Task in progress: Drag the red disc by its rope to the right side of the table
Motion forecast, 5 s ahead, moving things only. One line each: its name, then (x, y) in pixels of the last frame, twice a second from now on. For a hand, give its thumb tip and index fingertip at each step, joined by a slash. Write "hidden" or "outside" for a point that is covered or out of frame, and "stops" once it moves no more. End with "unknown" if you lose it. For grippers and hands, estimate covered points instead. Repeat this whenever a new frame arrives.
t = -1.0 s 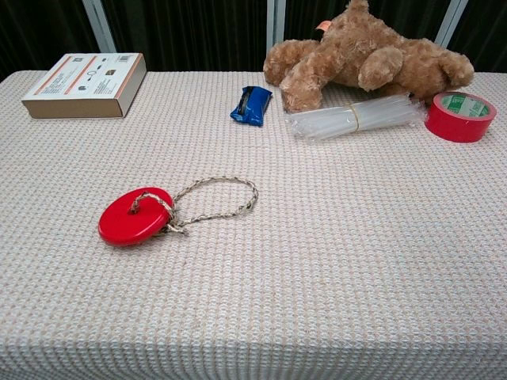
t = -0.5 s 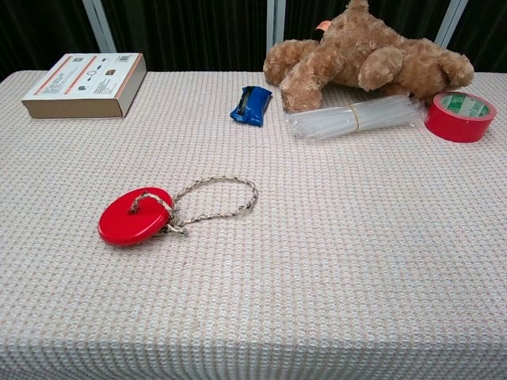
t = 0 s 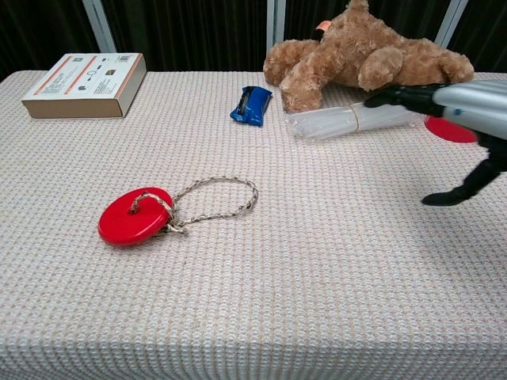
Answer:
red disc with rope: (136, 216) (136, 216) (136, 216) (136, 216) (136, 216) (137, 215) (155, 213) (250, 206) (425, 194) (478, 194) (478, 194)
silver and black robot hand: (423, 201)/(365, 104) (306, 213)/(244, 158) (280, 229)/(221, 185) (275, 229)/(218, 187) (272, 222)/(218, 182) (276, 201)/(244, 182) (336, 160)/(331, 168) (413, 138)/(402, 142) outside outside outside

